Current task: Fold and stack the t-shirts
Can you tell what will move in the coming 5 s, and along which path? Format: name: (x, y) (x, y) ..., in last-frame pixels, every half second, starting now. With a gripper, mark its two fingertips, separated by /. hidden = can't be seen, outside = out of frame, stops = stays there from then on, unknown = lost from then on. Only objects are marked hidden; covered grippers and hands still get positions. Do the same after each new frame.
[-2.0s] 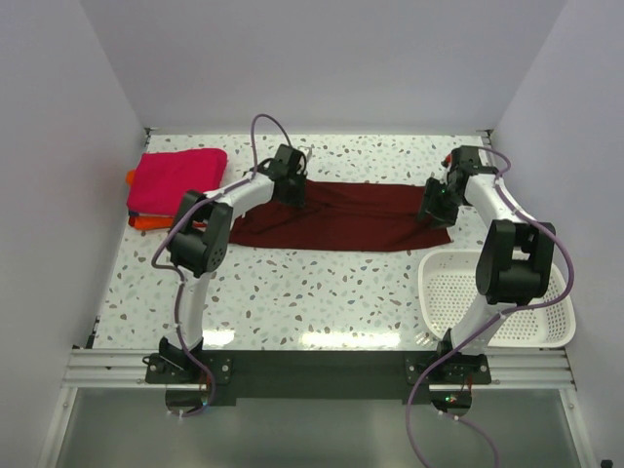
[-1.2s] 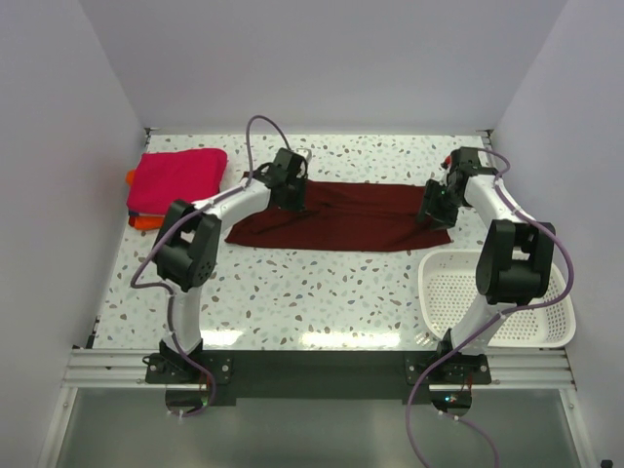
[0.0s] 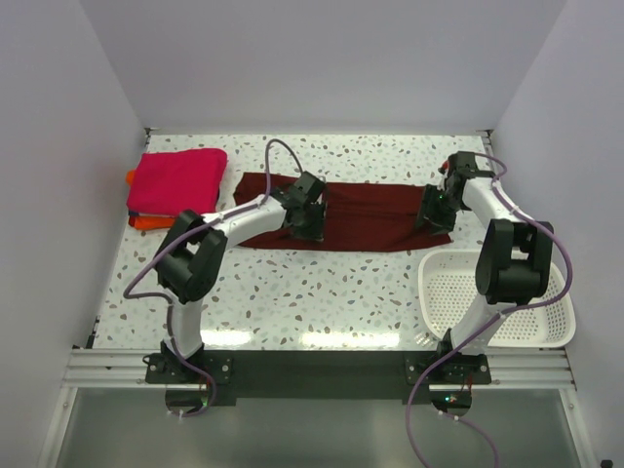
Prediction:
dark red t-shirt: (339, 214) (339, 214) (334, 212) (322, 201) (321, 200) (321, 200) (322, 200) (324, 204) (327, 209) stops
robot's left gripper: (309, 237)/(322, 238) (287, 214)/(309, 211) (269, 213)/(289, 208) (255, 184)/(274, 177) (254, 183)/(275, 176) (272, 182)/(296, 177) (276, 188)/(299, 184) (274, 194)/(298, 190) (275, 189)/(301, 184) (245, 194)/(271, 186) (246, 191)/(271, 183)
robot's right gripper: (414, 227)/(428, 232) (415, 209)/(430, 214) (413, 209)/(427, 214) (398, 222)/(413, 226) (397, 240)/(412, 243) (401, 242)/(415, 244) (409, 251)/(409, 251) (406, 262)/(406, 262) (384, 232)/(406, 234) (378, 230)/(397, 231) (383, 239)/(401, 240)

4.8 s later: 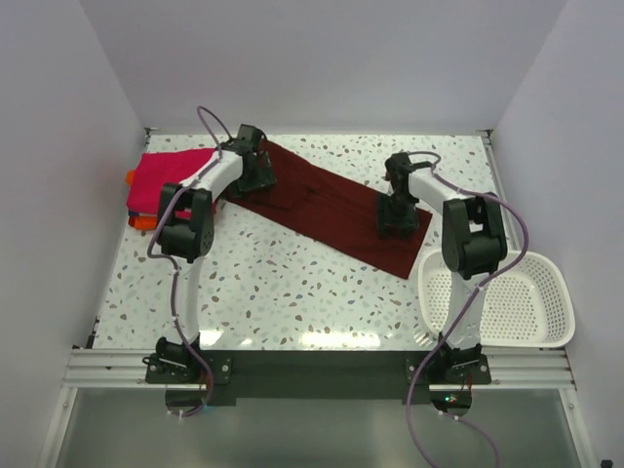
robot's left gripper: (244, 196)/(269, 188) (255, 176)/(280, 170) (269, 164)/(293, 163) (283, 168)/(309, 167) (304, 199)/(331, 199) (294, 208)/(321, 206) (285, 203)/(312, 203) (275, 199)/(301, 203) (280, 221)/(309, 229) (291, 255)/(319, 264) (292, 263)/(320, 272)
robot's right gripper: (382, 238)/(401, 238) (377, 256)/(395, 258) (363, 273)/(382, 275) (364, 248)/(382, 248) (373, 276)/(388, 275) (375, 269)/(392, 268) (371, 277)/(388, 276) (353, 291)/(370, 289) (349, 286)/(360, 285) (353, 303)/(362, 303) (353, 312)/(359, 312)

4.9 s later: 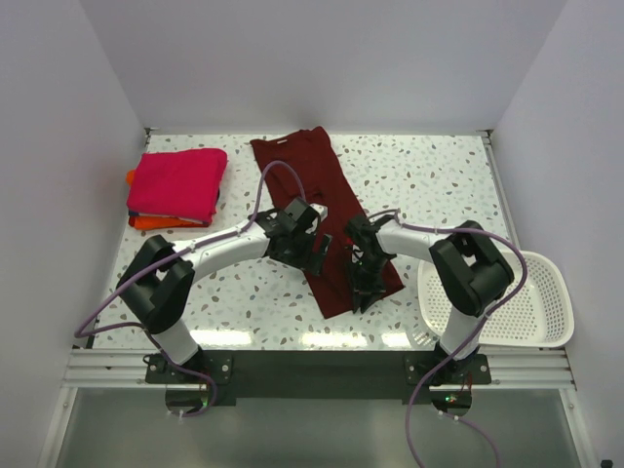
dark red t-shirt: (326, 220) (326, 220) (326, 220) (326, 220) (326, 220) (326, 220) (326, 220) (326, 220) (325, 223) (320, 230) (315, 239)
robot's left gripper: (292, 262)/(320, 272) (290, 263)/(319, 273) (290, 262)/(318, 272) (288, 271)/(316, 281) (297, 277)/(325, 287) (301, 285)/(326, 294) (304, 292)/(315, 296) (294, 295)/(313, 301) (296, 287)/(324, 295) (275, 298)/(306, 300) (263, 320)/(293, 317)
robot's right gripper: (354, 311)/(360, 311) (352, 310)/(360, 310) (354, 301)/(358, 301) (354, 296)/(357, 296) (357, 297)/(363, 296) (364, 294)/(369, 294) (362, 290)/(368, 290) (365, 271)/(374, 271) (364, 285)/(372, 285) (347, 302)/(355, 302) (335, 315)/(344, 314)

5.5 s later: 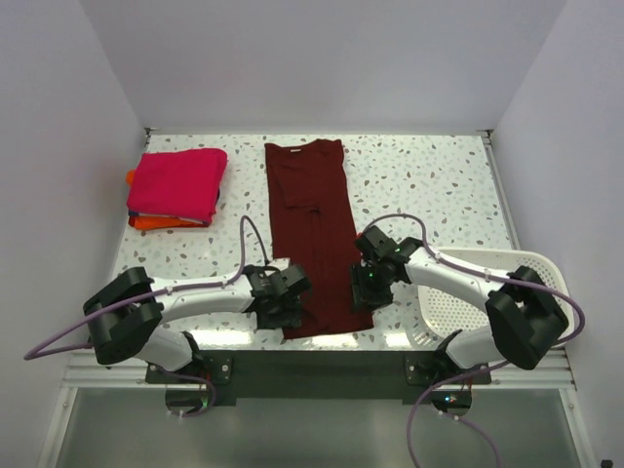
dark red t-shirt: (315, 239) (315, 239) (315, 241) (314, 241) (312, 230) (311, 216) (310, 206) stops
robot's left gripper: (275, 327)/(296, 325) (289, 331)/(293, 331) (287, 335)/(287, 335) (288, 332)/(288, 331) (285, 309)/(285, 309) (278, 260)/(278, 260) (274, 228)/(275, 227) (274, 220)/(275, 220) (266, 194)/(289, 186) (287, 236)/(311, 233) (288, 245)/(312, 244)
robot's right gripper: (352, 311)/(366, 310) (363, 322)/(379, 323) (372, 325)/(373, 325) (371, 323)/(372, 323) (362, 288)/(363, 288) (350, 250)/(350, 250) (352, 222)/(353, 222) (349, 214)/(350, 214) (351, 187)/(366, 193) (319, 206)/(333, 208) (314, 221)/(327, 223)

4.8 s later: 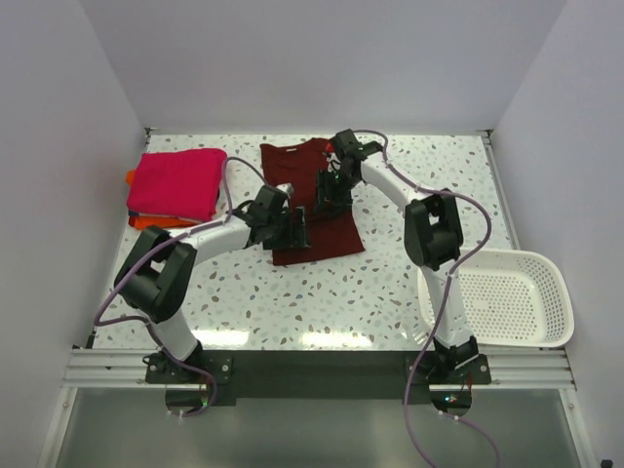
dark red t-shirt: (310, 202) (310, 202) (309, 204) (307, 206) (307, 206) (307, 206) (307, 206) (307, 206) (307, 206) (307, 208) (312, 221)
robot's left gripper: (287, 246)/(310, 244) (285, 249)/(310, 248) (288, 252)/(313, 253) (285, 256)/(310, 257) (282, 230)/(311, 231) (260, 253)/(286, 249) (260, 270)/(284, 265) (262, 270)/(285, 266) (273, 268)/(283, 267) (278, 269)/(278, 269) (278, 282)/(278, 282)
robot's right gripper: (314, 214)/(328, 216) (311, 220)/(324, 222) (302, 202)/(316, 205) (321, 154)/(335, 160) (336, 173)/(353, 176) (347, 221)/(363, 223) (352, 251)/(367, 252) (356, 253)/(362, 253) (356, 254)/(360, 254) (357, 254)/(357, 255) (366, 269)/(367, 269)

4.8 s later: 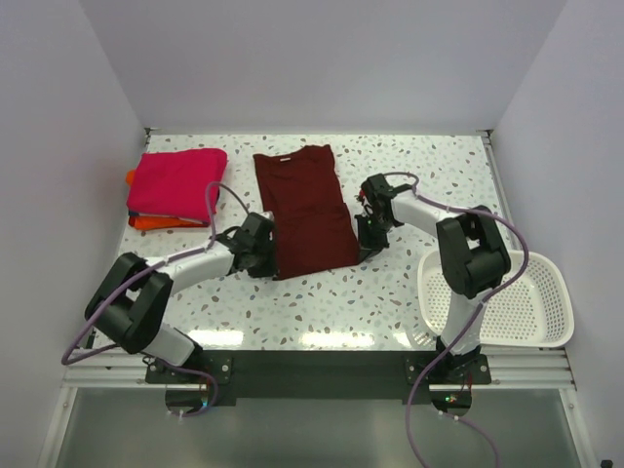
dark red t-shirt: (307, 212) (320, 237) (325, 256) (327, 258) (323, 256) (321, 240) stops
robot's left gripper: (277, 274)/(277, 274) (283, 295)/(283, 295) (297, 310)/(297, 310) (284, 280)/(284, 280) (277, 261)/(277, 261) (263, 226)/(284, 220) (255, 231)/(284, 222) (264, 250)/(289, 238) (271, 261)/(293, 247) (290, 257)/(311, 243) (305, 251)/(320, 242)
robot's right gripper: (359, 260)/(360, 260) (378, 278)/(379, 278) (391, 289)/(391, 289) (375, 259)/(375, 259) (358, 229)/(359, 229) (348, 199)/(355, 200) (350, 200)/(368, 201) (339, 227)/(348, 227) (341, 245)/(348, 246) (341, 246)/(348, 246) (338, 250)/(346, 251)

